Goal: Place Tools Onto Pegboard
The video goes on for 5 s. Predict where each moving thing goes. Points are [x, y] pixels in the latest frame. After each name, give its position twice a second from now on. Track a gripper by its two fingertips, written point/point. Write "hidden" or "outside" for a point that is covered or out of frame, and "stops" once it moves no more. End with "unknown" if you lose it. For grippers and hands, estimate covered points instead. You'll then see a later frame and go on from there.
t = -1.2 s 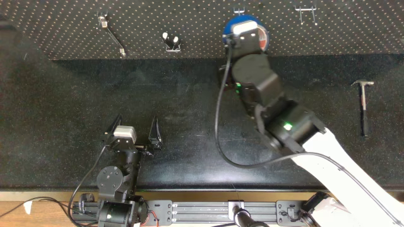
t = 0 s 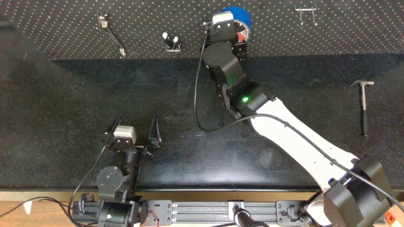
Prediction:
claw hammer with black handle: [364, 106] [364, 106] hidden [364, 106] [364, 106] [364, 106] [364, 106] [357, 93] [345, 71] [316, 51] [308, 41]
robot's right gripper: [214, 26]/[224, 25] [209, 46]/[243, 38] [294, 90]/[331, 89] [331, 115]/[362, 120] [346, 129]/[378, 129] [351, 129]/[382, 127] [348, 128]/[378, 127] [361, 128]/[362, 128] [355, 99]/[356, 100] [310, 65]/[312, 65] [304, 66]/[310, 66]

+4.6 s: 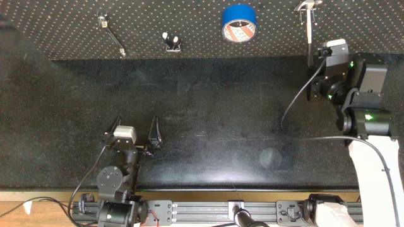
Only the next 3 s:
claw hammer with black handle: [309, 47] [308, 40] [306, 32] [304, 25] stops
robot's right gripper: [309, 65]/[310, 65] [297, 67]/[317, 65] [293, 79]/[325, 73] [290, 110]/[321, 105] [299, 110]/[332, 110] stops

